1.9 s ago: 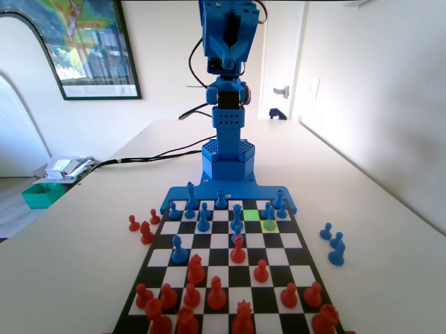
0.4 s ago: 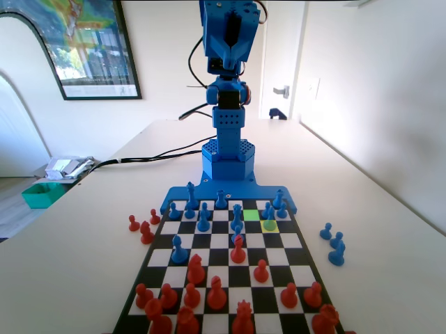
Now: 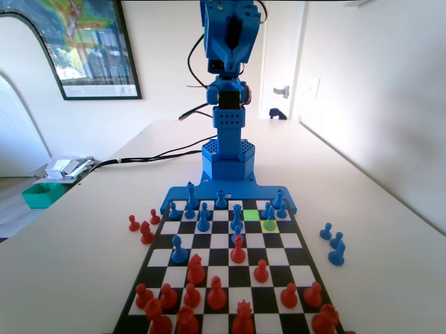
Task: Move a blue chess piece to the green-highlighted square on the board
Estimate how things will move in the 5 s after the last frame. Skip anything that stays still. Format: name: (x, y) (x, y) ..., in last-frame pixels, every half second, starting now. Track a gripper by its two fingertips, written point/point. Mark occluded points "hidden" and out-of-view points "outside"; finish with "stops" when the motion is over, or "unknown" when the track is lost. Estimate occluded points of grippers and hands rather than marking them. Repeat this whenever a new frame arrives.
gripper: (226, 88)/(226, 88) (240, 64)/(240, 64) (254, 121)/(254, 121) (264, 180)/(267, 181) (263, 204)/(271, 207) (262, 217)/(269, 220) (264, 223)/(271, 225) (262, 224)/(269, 226) (262, 229)/(269, 232) stops

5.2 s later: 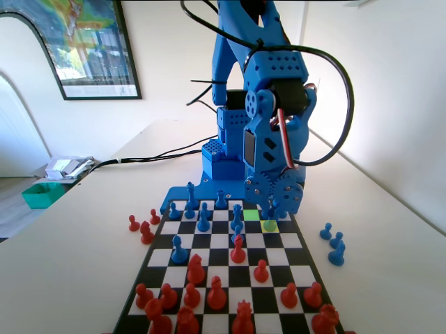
blue chess piece: (270, 221) (270, 221) (263, 216) (259, 209) (252, 207) stops
gripper: (264, 232)/(268, 233) (265, 230)/(267, 231) (258, 225)/(261, 226) (253, 215)/(255, 216) (246, 215)/(249, 216) (247, 215)/(249, 216) (246, 217)/(253, 219) (247, 213)/(256, 216) (243, 197)/(243, 197) (233, 141)/(233, 141) (232, 93)/(232, 93)

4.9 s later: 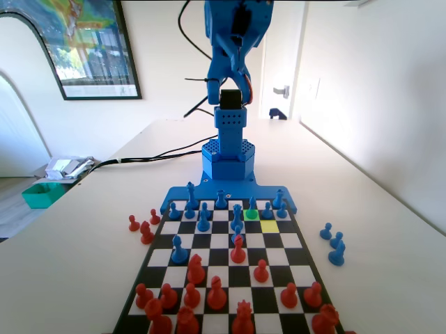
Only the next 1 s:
gripper: (233, 94)/(233, 94) (230, 104)/(230, 104) (227, 90)/(227, 90)

